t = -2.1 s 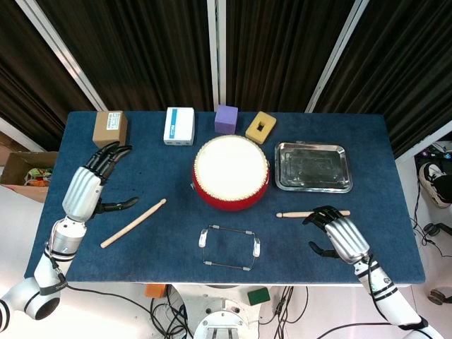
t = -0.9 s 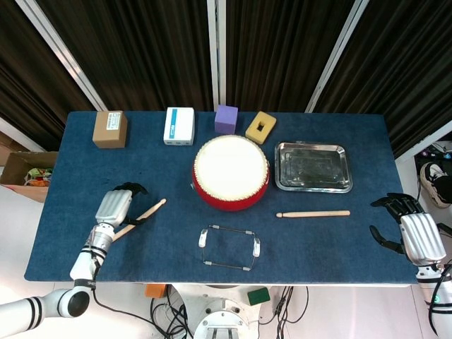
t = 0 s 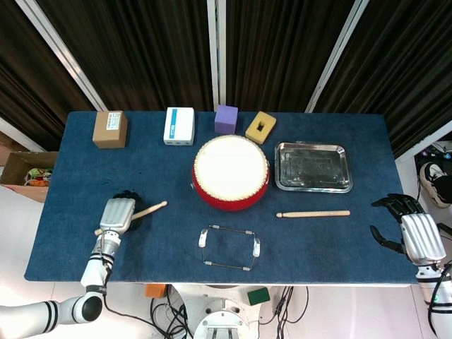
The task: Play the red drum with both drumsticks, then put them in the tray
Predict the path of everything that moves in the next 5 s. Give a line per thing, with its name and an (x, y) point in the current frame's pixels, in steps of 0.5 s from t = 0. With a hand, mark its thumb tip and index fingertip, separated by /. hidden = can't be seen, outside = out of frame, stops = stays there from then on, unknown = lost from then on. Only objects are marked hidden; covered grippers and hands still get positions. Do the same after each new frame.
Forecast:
wooden drumstick: (131, 218) (129, 208) (121, 187) (108, 190) (106, 195) (113, 203) (118, 208) (118, 215) (126, 210) (111, 205) (94, 200)
left robot hand: (138, 222)/(139, 203) (135, 210)/(136, 198) (117, 188)/(119, 180) (102, 180)/(115, 182) (118, 190)/(114, 186) (137, 200)/(123, 198) (145, 212)/(130, 210) (148, 223)/(132, 221) (146, 217)/(131, 218) (125, 211)/(117, 205) (108, 204)/(101, 198)
right robot hand: (371, 227)/(372, 205) (374, 228)/(375, 206) (373, 228)/(375, 206) (373, 227)/(374, 205) (372, 226)/(374, 204) (373, 226)/(375, 204) (374, 226)/(376, 204) (374, 227)/(376, 205) (375, 227)/(377, 205) (359, 231)/(358, 210) (320, 228)/(317, 210)

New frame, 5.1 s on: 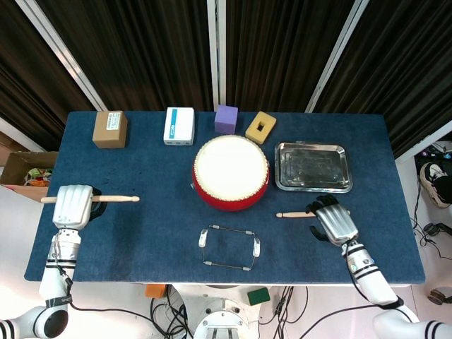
wooden drumstick: (90, 199) (89, 202) (87, 203) (86, 203) (87, 203) (84, 206) (84, 207) (85, 208) (85, 208) (87, 200) (112, 170)
wooden drumstick: (313, 214) (313, 214) (313, 215) (310, 214) (311, 207) (314, 204) (313, 209) (311, 212) (304, 221) (303, 214) (313, 186)
left robot hand: (105, 203)/(98, 197) (105, 206)/(97, 200) (104, 206)/(96, 201) (103, 207)/(95, 201) (104, 207)/(96, 201) (101, 209)/(94, 203) (101, 211)/(93, 204) (102, 212)/(94, 205) (102, 212)/(95, 206) (104, 205)/(97, 198) (125, 175)/(121, 167)
right robot hand: (311, 227)/(307, 210) (303, 221)/(297, 206) (300, 220)/(297, 208) (299, 218)/(298, 206) (310, 206)/(310, 195) (313, 201)/(309, 192) (299, 214)/(294, 203) (285, 225)/(287, 215) (281, 222)/(286, 219) (291, 218)/(294, 211) (307, 192)/(310, 183)

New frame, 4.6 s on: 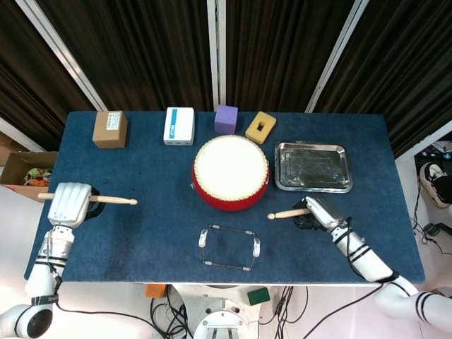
wooden drumstick: (88, 198) (119, 162) (143, 153) (162, 153) (167, 154) (162, 149) (161, 150) (167, 156) (163, 155) (131, 144) (111, 151)
wooden drumstick: (304, 211) (315, 179) (296, 160) (285, 149) (282, 149) (281, 154) (279, 153) (278, 148) (277, 147) (298, 154) (327, 157)
left robot hand: (105, 203)/(97, 196) (131, 168)/(126, 160) (153, 160)/(150, 152) (169, 160)/(167, 152) (174, 161)/(172, 153) (170, 156)/(168, 147) (169, 156)/(167, 148) (173, 163)/(171, 154) (170, 162)/(168, 153) (142, 150)/(138, 141) (124, 156)/(119, 146)
right robot hand: (294, 218)/(297, 209) (311, 186)/(313, 177) (293, 166)/(292, 157) (282, 156)/(281, 146) (279, 156)/(278, 147) (278, 160)/(277, 151) (277, 160)/(276, 150) (276, 154)/(275, 145) (275, 153)/(274, 144) (295, 160)/(295, 150) (322, 162)/(325, 153)

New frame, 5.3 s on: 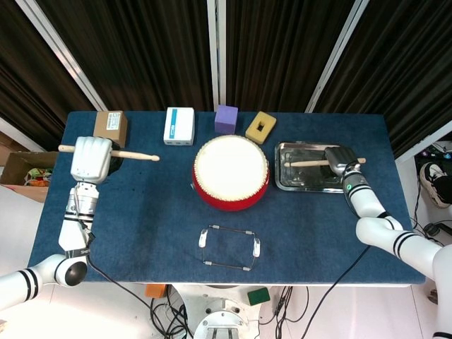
wooden drumstick: (109, 153) (109, 154) (121, 154) (148, 150) (165, 148) (173, 148) (176, 148) (177, 148) (177, 147) (177, 146) (187, 145)
wooden drumstick: (325, 162) (313, 173) (309, 178) stops
left robot hand: (122, 158)/(117, 148) (122, 159)/(117, 149) (133, 159)/(129, 150) (158, 156)/(155, 147) (173, 154)/(170, 145) (180, 154)/(178, 145) (183, 154)/(181, 146) (184, 155)/(182, 146) (184, 154)/(182, 146) (182, 157)/(184, 137) (174, 160)/(179, 123)
right robot hand: (321, 168)/(324, 159) (316, 181)/(316, 155) (312, 183)/(308, 151) (285, 178)/(282, 142) (245, 170)/(243, 141) (213, 163)/(212, 144) (206, 163)/(206, 146) (202, 160)/(202, 148) (200, 157)/(201, 147) (201, 155)/(202, 146) (210, 155)/(210, 146)

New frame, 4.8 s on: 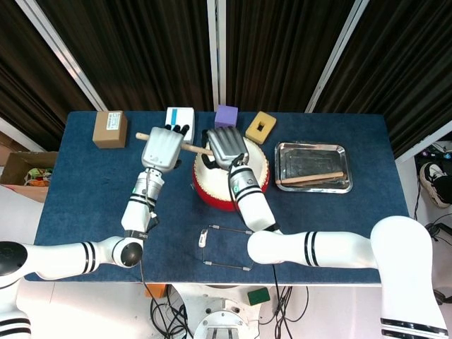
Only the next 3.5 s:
wooden drumstick: (179, 145) (198, 146) (241, 150) (307, 163) (323, 171) (321, 171) (322, 157) (324, 156)
left robot hand: (180, 162)/(187, 126) (164, 158)/(168, 117) (140, 157)/(138, 111) (111, 163)/(101, 115) (98, 169)/(84, 122) (91, 171)/(74, 125) (80, 172)/(60, 126) (54, 186)/(32, 139)
right robot hand: (203, 155)/(203, 146) (220, 155)/(221, 146) (263, 159)/(264, 149) (329, 173)/(329, 162) (341, 179)/(341, 167) (341, 178)/(339, 157) (343, 178)/(339, 149) (366, 178)/(364, 145)

